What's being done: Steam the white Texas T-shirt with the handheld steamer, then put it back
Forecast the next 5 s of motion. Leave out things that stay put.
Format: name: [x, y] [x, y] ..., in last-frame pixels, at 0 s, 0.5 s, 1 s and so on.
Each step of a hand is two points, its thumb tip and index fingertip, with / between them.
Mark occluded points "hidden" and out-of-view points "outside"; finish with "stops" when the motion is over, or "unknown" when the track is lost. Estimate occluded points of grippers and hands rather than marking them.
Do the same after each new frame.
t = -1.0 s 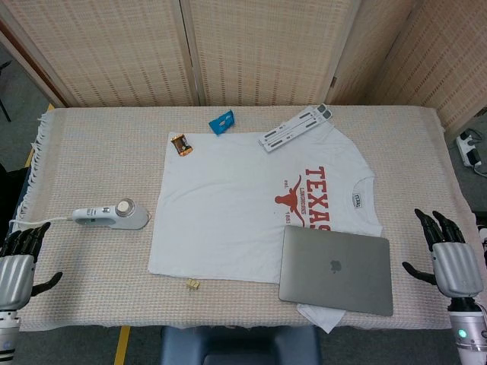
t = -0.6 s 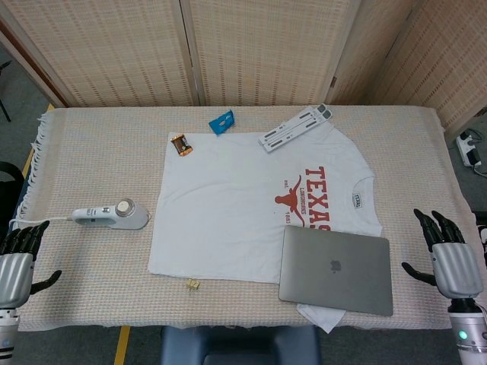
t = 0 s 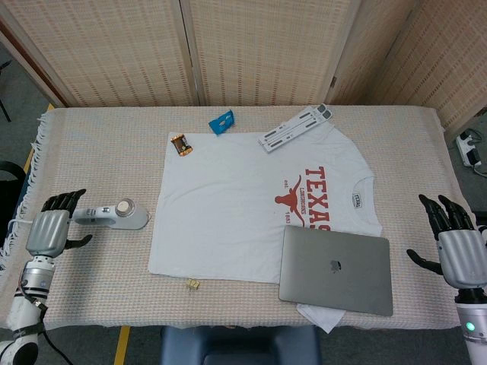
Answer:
white handheld steamer: [114, 216] [114, 216] [114, 216] [114, 216] [119, 205] [154, 210] [191, 211] [188, 206] [146, 195] [167, 211] [180, 216]
left hand: [91, 236]/[86, 190] [101, 227]/[99, 189] [103, 221]/[101, 201] [104, 220]/[101, 206] [110, 212]/[105, 197] [142, 214]/[139, 198] [180, 214]/[180, 198] [182, 209]/[180, 195] [140, 202]/[134, 185] [155, 215]/[154, 199] [169, 219]/[171, 203]
right hand: [407, 250]/[419, 195] [410, 251]/[423, 195] [408, 252]/[422, 196] [387, 258]/[391, 203] [330, 239]/[321, 213] [279, 241]/[261, 222] [269, 246]/[252, 229] [271, 249]/[254, 233] stops

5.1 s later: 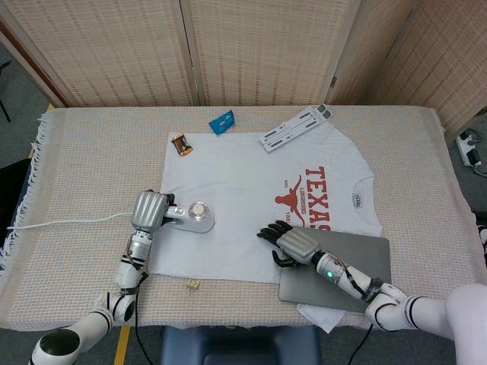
white handheld steamer: [182, 217] [175, 233] [171, 240] [176, 221] [185, 210] [183, 228] [167, 239] [128, 207] [113, 199] stops
left hand: [172, 219]/[174, 204] [161, 234]/[167, 221] [155, 240]/[162, 226] [166, 222]/[168, 208] [178, 213]/[178, 198] [172, 229]/[176, 215] [153, 239]/[158, 225] [118, 213]/[117, 196] [107, 207]/[100, 186] [103, 214]/[87, 170] [68, 260]/[59, 218]
right hand: [273, 251]/[257, 235] [273, 251]/[256, 235] [275, 250]/[257, 234] [272, 248]/[255, 233] [268, 249]/[251, 233] [268, 250]/[251, 234] [273, 248]/[255, 231] [291, 240]/[273, 217] [305, 252]/[297, 216] [330, 254]/[327, 210] [375, 262]/[382, 206]

